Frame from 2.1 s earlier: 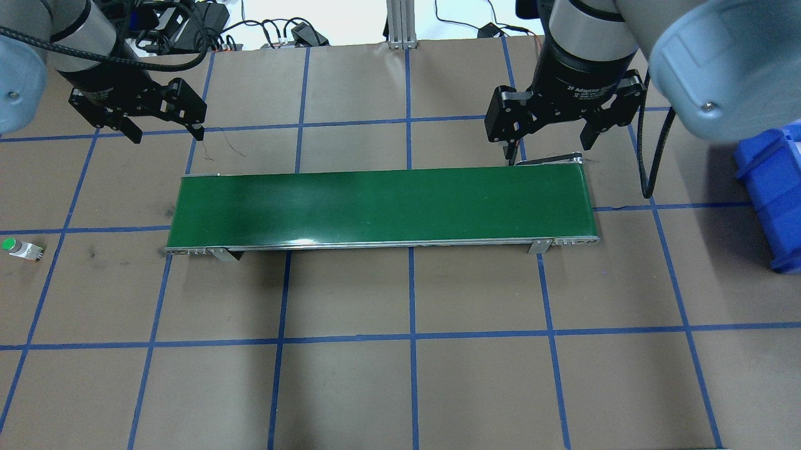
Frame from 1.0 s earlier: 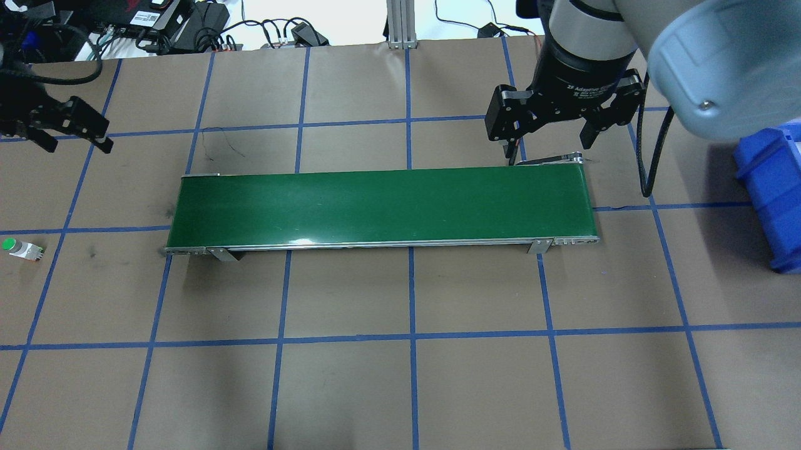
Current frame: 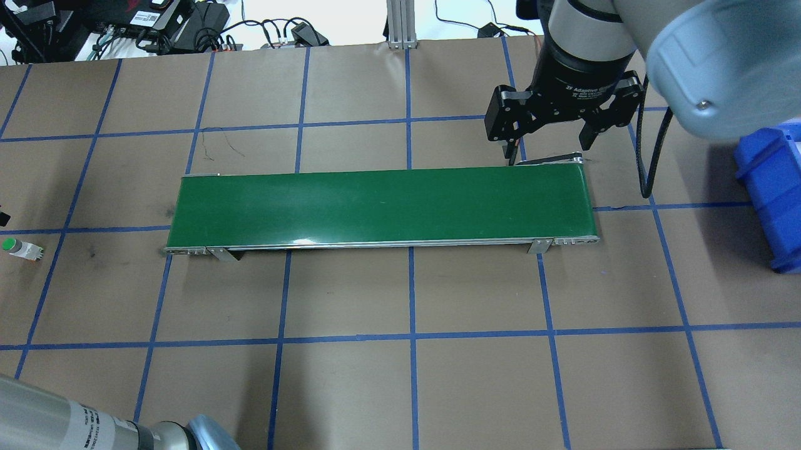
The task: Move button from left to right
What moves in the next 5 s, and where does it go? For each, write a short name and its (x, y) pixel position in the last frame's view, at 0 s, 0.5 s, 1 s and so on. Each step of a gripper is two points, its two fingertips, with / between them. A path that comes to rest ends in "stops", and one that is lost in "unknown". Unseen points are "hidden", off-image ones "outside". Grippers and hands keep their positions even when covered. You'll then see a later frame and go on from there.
green push button: (23, 249) (23, 249) (23, 249) (22, 249) (19, 249) (17, 244) (15, 228) (52, 180) (125, 155) (165, 165) (183, 187)
robot's left gripper: outside outside/(13, 239) outside/(24, 252) outside/(31, 254) (11, 249)/(34, 254) (25, 252)/(25, 252) (23, 237)/(23, 237) (61, 184)/(61, 184) (138, 155)/(138, 155) (177, 168)/(177, 168) (192, 192)/(192, 192)

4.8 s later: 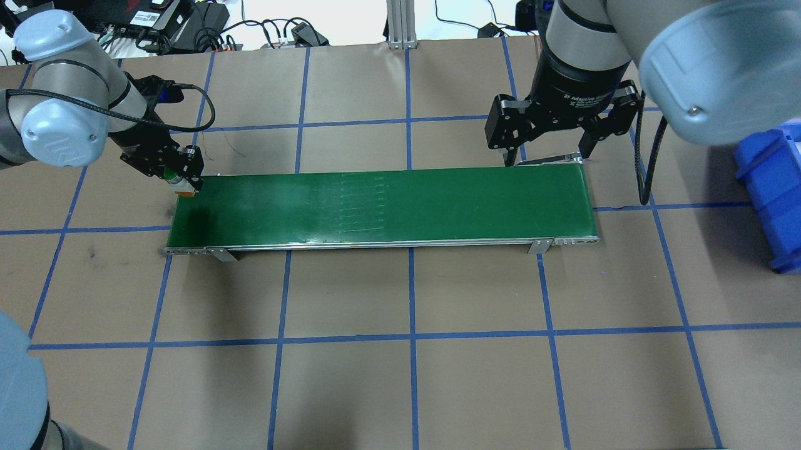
green push button: (180, 184) (186, 193) (198, 197) (227, 197) (261, 195) (296, 194) (330, 193) (362, 191) (397, 190) (431, 189) (458, 189)
robot's left gripper: (189, 186)/(189, 186) (191, 197)/(200, 197) (171, 194)/(213, 193) (170, 189)/(217, 183) (149, 190)/(203, 182) (126, 186)/(184, 177) stops
robot's right gripper: (509, 160)/(580, 153) (509, 161)/(580, 154) (509, 161)/(580, 155) (509, 162)/(580, 155) (495, 143)/(563, 137) (457, 126)/(516, 124) (425, 139)/(478, 139) (403, 155)/(453, 160) (398, 170)/(445, 176) (414, 183)/(447, 188) (454, 198)/(454, 198)

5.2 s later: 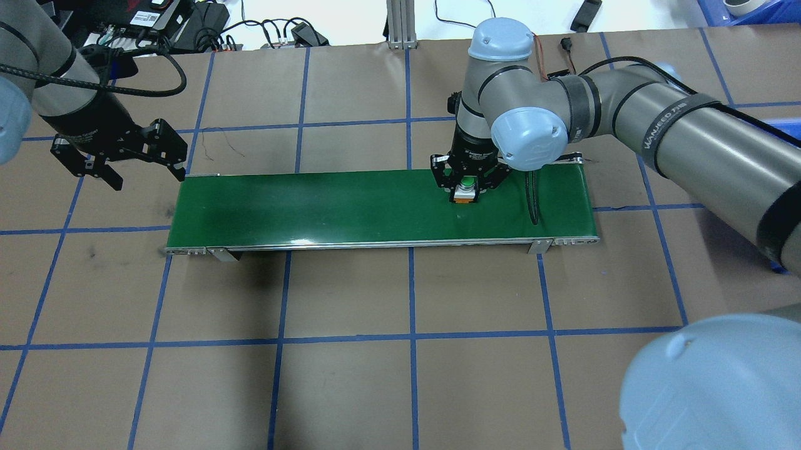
green push button: (466, 189) (509, 158) (615, 121) (742, 115) hidden hidden hidden hidden hidden hidden hidden
robot's left gripper: (121, 185)/(180, 176) (121, 183)/(180, 175) (121, 183)/(180, 174) (121, 182)/(180, 174) (120, 183)/(179, 174) (119, 183)/(178, 175) (111, 183)/(171, 174) (105, 182)/(165, 172) (104, 182)/(164, 173) (104, 183)/(164, 173) (118, 181)/(177, 173)
robot's right gripper: (461, 199)/(461, 199) (504, 169)/(504, 169) (604, 127)/(604, 127) (734, 122)/(734, 122) outside outside outside outside outside outside outside

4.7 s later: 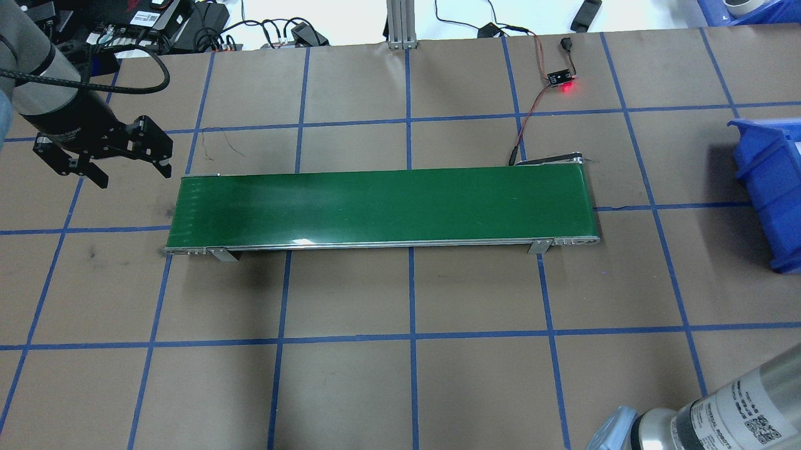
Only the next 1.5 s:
robot's left gripper: (106, 182)/(166, 173) (129, 179)/(190, 172) (143, 178)/(203, 172) (142, 178)/(201, 172)
robot's right gripper: outside outside outside (653, 98)/(717, 92)

